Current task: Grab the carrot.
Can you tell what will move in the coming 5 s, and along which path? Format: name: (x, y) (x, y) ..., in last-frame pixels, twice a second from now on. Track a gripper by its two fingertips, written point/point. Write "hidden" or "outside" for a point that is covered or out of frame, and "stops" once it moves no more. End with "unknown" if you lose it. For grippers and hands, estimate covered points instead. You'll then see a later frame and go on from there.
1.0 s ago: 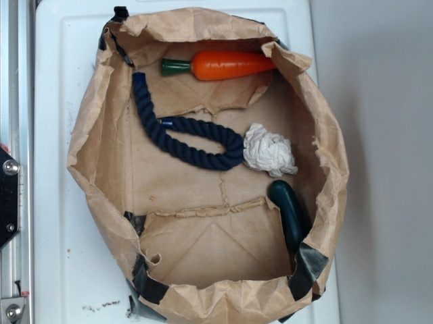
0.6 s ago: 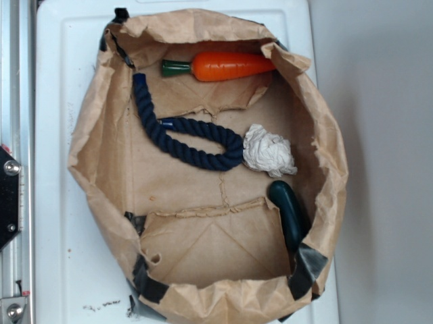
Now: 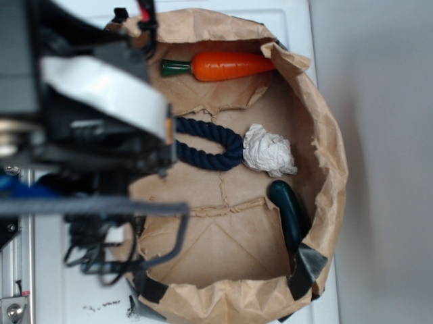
orange toy carrot: (223, 66) (223, 66) (223, 66) (223, 66) (223, 66) (223, 66) (222, 67) (221, 69) (221, 74) hidden (208, 79)
black robot gripper: (116, 162)/(123, 95) (158, 120)/(169, 60) (196, 111)/(206, 54) (205, 102)/(214, 47) (206, 100)/(215, 46) (221, 97)/(226, 44) (231, 93)/(233, 42) (232, 92)/(236, 44) (229, 92)/(235, 49) (223, 91)/(229, 65) (216, 92)/(219, 66)

